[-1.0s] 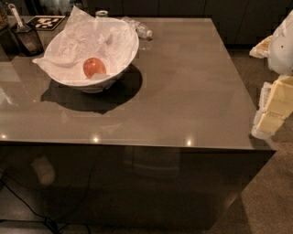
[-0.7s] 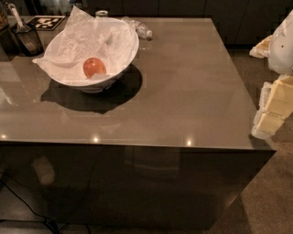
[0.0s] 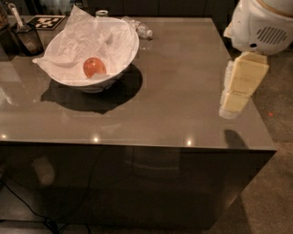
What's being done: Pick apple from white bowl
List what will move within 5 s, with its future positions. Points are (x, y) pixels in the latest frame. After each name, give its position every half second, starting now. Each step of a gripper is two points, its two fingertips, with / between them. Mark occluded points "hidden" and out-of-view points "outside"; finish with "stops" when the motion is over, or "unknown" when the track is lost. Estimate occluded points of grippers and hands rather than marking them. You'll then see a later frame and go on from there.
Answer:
robot gripper: (227, 114)/(225, 35) (224, 112)/(223, 32) (204, 97)/(204, 20) (177, 77)/(178, 6) (168, 69)/(169, 0) (144, 59)/(148, 1) (120, 47)/(126, 1) (116, 46)/(122, 2) (109, 52)/(115, 9) (106, 59)/(111, 21) (102, 62)/(108, 27)

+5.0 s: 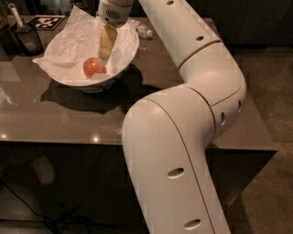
robot gripper: (102, 62)/(108, 27) (99, 71)/(105, 37) (96, 75)/(103, 41) (93, 77)/(100, 43) (92, 80)/(99, 47) (93, 82)/(99, 49) (92, 82)/(98, 49) (92, 81)/(98, 49) (92, 81)/(96, 54) (92, 79)/(96, 60) (92, 78)/(96, 62)

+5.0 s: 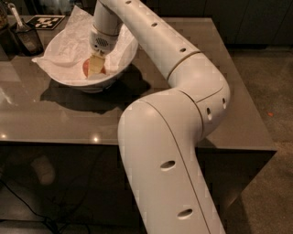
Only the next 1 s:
red apple: (94, 69) (89, 63) (83, 53)
robot gripper: (92, 78)/(96, 62) (86, 73)/(91, 56) (79, 64)/(85, 46)

